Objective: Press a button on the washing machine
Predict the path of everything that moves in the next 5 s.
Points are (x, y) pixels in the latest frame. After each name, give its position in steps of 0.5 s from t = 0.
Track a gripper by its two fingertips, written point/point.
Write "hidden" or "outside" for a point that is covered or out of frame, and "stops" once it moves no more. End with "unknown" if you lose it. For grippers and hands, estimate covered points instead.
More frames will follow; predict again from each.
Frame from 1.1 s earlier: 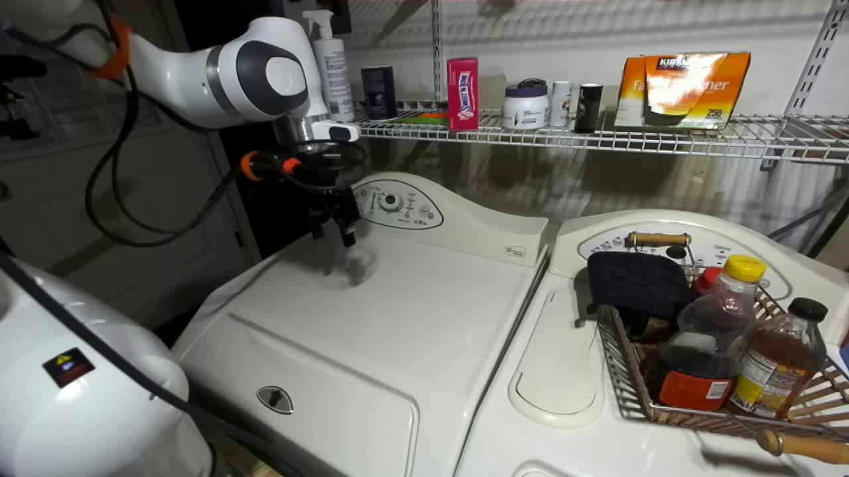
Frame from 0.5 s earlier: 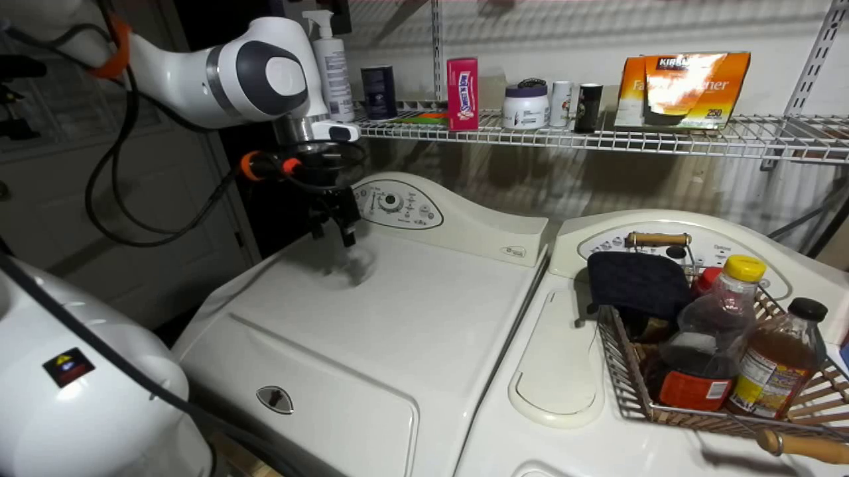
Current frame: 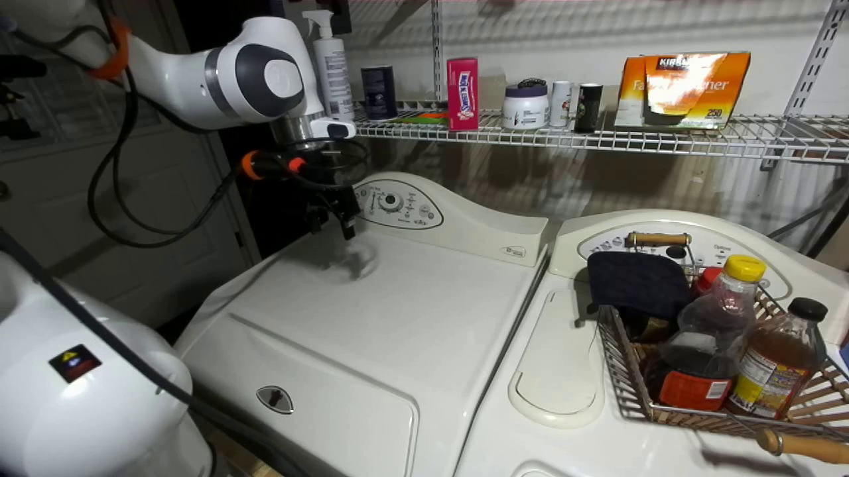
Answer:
gripper: (351, 236)/(321, 231) (348, 213)/(315, 205) (342, 208)/(321, 199) (365, 206)/(361, 205) (379, 203)/(378, 203) (381, 203)/(381, 203) (387, 206)/(387, 206) (396, 207)/(396, 207) stops

